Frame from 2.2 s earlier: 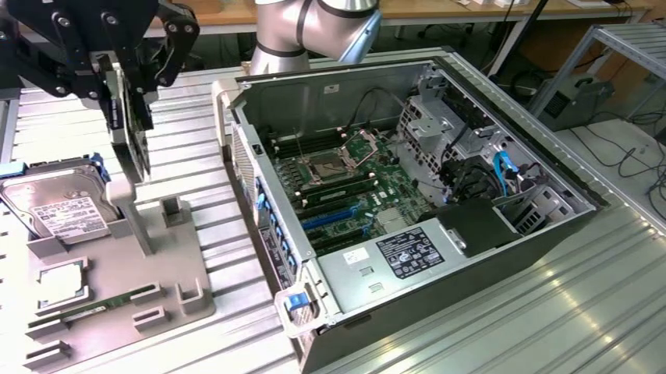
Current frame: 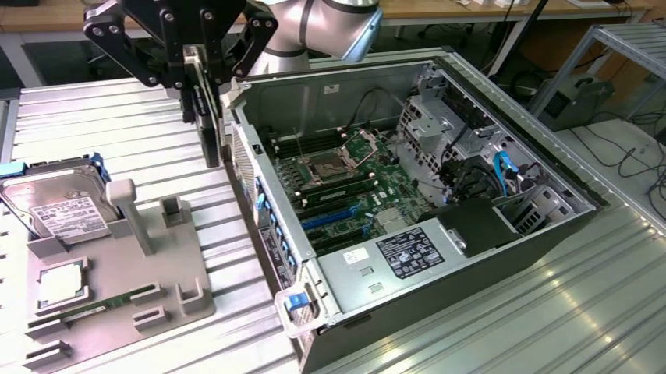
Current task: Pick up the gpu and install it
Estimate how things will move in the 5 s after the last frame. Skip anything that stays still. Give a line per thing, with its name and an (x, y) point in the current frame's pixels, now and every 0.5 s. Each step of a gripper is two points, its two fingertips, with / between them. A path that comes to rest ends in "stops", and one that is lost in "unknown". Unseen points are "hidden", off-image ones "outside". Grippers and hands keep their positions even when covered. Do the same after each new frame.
graphics card with black fan: (206, 109) (217, 107) (229, 105) (237, 104) (245, 102) (252, 101) (258, 100) (264, 99) (269, 99) (276, 98) (282, 97)
gripper: (214, 113)/(194, 116) (224, 112)/(205, 115) (234, 110)/(214, 113) (242, 109)/(223, 112) (248, 108)/(230, 111) (255, 107)/(236, 110) (260, 106)/(242, 109) (266, 106)/(248, 108) (271, 105)/(253, 107) (275, 104)/(257, 107) (280, 103)/(262, 106)

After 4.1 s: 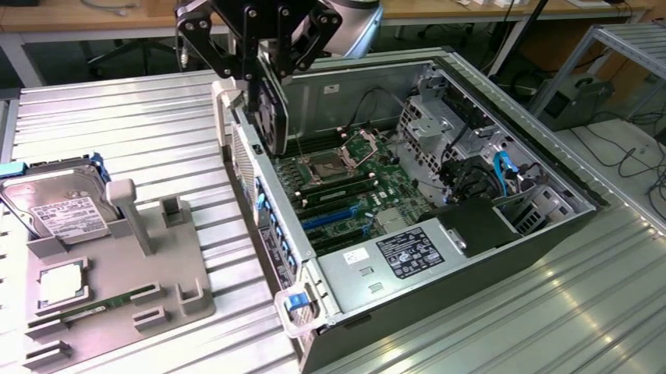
graphics card with black fan: (271, 99) (277, 98) (283, 97) (290, 96) (295, 95) (300, 94) (305, 93) (309, 92) (314, 92) (318, 91) (322, 91)
gripper: (271, 105)/(254, 107) (276, 104)/(258, 106) (281, 103)/(263, 106) (291, 102)/(274, 104) (295, 101)/(278, 103) (299, 101)/(283, 103) (305, 100)/(288, 102) (310, 99)/(293, 101) (314, 98)/(298, 100) (318, 98)/(302, 100) (322, 97)/(307, 99)

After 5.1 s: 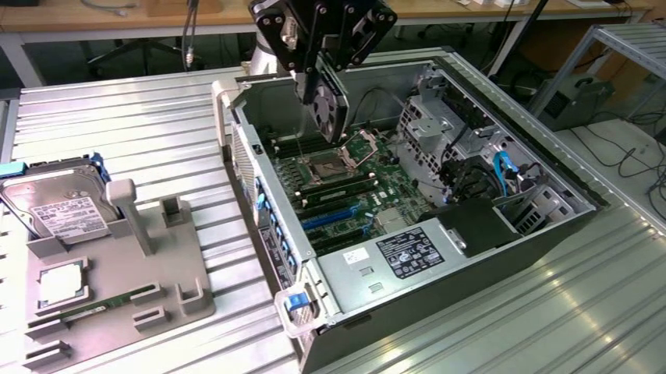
graphics card with black fan: (323, 90) (328, 89) (332, 88) (337, 87) (342, 86) (348, 85) (353, 84) (358, 83) (364, 82) (372, 81) (379, 80)
gripper: (323, 97)/(308, 99) (329, 96)/(313, 98) (333, 95)/(318, 97) (338, 95)/(323, 97) (343, 94)/(328, 96) (348, 93)/(333, 95) (352, 93)/(338, 94) (357, 92)/(342, 94) (363, 91)/(349, 93) (372, 90)/(358, 91) (380, 89)/(367, 90)

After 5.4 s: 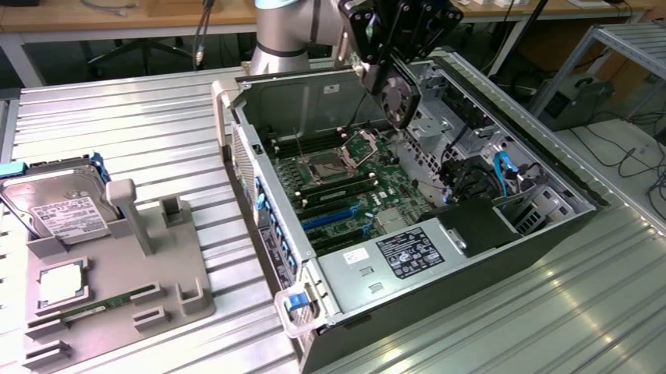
graphics card with black fan: (385, 79) (399, 77) (409, 76) stops
gripper: (387, 88)/(374, 89) (401, 86)/(389, 88) (417, 85)/(405, 86) stops

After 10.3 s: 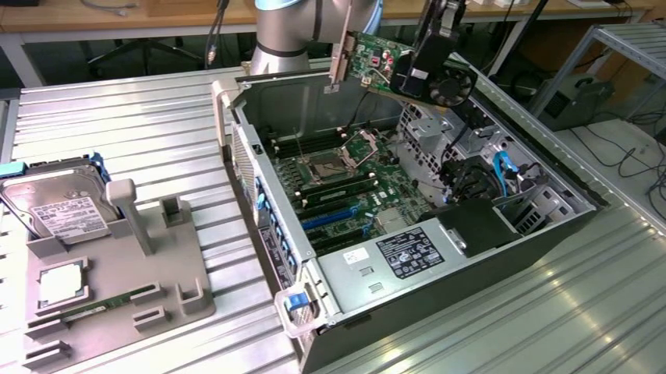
graphics card with black fan: (406, 70) (405, 70) (405, 70) (404, 70) (404, 71) (404, 72) (403, 74) (402, 77) (402, 79) (401, 83) (400, 86)
gripper: (412, 84)/(411, 92) (412, 84)/(412, 92) (412, 84)/(413, 93) (411, 84)/(413, 93) (411, 84)/(414, 93) (411, 85)/(414, 93) (410, 87)/(414, 95) (409, 89)/(414, 98) (408, 90)/(415, 99) (407, 93)/(414, 102) (405, 98)/(412, 107)

